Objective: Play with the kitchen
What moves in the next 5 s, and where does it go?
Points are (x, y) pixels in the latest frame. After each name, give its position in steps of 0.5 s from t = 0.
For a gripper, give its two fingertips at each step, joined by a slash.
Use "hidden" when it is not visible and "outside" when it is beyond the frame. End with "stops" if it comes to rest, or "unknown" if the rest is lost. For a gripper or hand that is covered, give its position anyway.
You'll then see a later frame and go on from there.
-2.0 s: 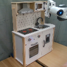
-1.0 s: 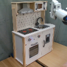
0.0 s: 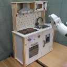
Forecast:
gripper: (49, 16)/(50, 21) (48, 22)/(50, 26) (47, 27)/(49, 30) (45, 30)/(47, 31) (43, 32)/(46, 33) (42, 35)/(45, 35) (41, 38)/(45, 37) (42, 38)/(46, 37) (42, 37)/(47, 35) (41, 37)/(46, 35) (41, 37)/(45, 35)

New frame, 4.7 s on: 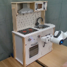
gripper: (41, 37)/(45, 36) (40, 36)/(44, 35) (39, 36)/(42, 35) (37, 37)/(41, 35) (39, 36)/(39, 36) stops

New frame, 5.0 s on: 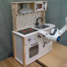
gripper: (39, 36)/(39, 36) (39, 36)/(39, 36) (39, 36)/(39, 36) (39, 34)/(39, 37) (39, 34)/(40, 39) (40, 35)/(41, 40) (40, 36)/(42, 40) (40, 37)/(42, 40) (41, 38)/(43, 40) (41, 38)/(43, 39) (41, 37)/(44, 38)

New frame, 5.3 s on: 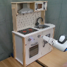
gripper: (41, 36)/(44, 38) (42, 36)/(43, 39) (42, 36)/(43, 40) (41, 36)/(42, 40) (40, 36)/(41, 40) (40, 35)/(40, 41) (40, 36)/(40, 41) (39, 37)/(39, 42) (38, 37)/(39, 43) (37, 38)/(38, 43) (36, 38)/(37, 43)

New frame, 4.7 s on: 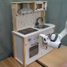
gripper: (37, 38)/(37, 43) (35, 38)/(36, 44) (34, 39)/(35, 44) (33, 40)/(33, 45) (31, 41)/(31, 46) (29, 42)/(29, 47) (27, 42)/(27, 47) (28, 40)/(27, 45) (28, 40)/(28, 45) (29, 39)/(30, 44) (31, 37)/(32, 42)

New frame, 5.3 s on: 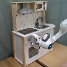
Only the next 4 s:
gripper: (30, 37)/(31, 42) (29, 38)/(30, 43) (29, 40)/(29, 40) stops

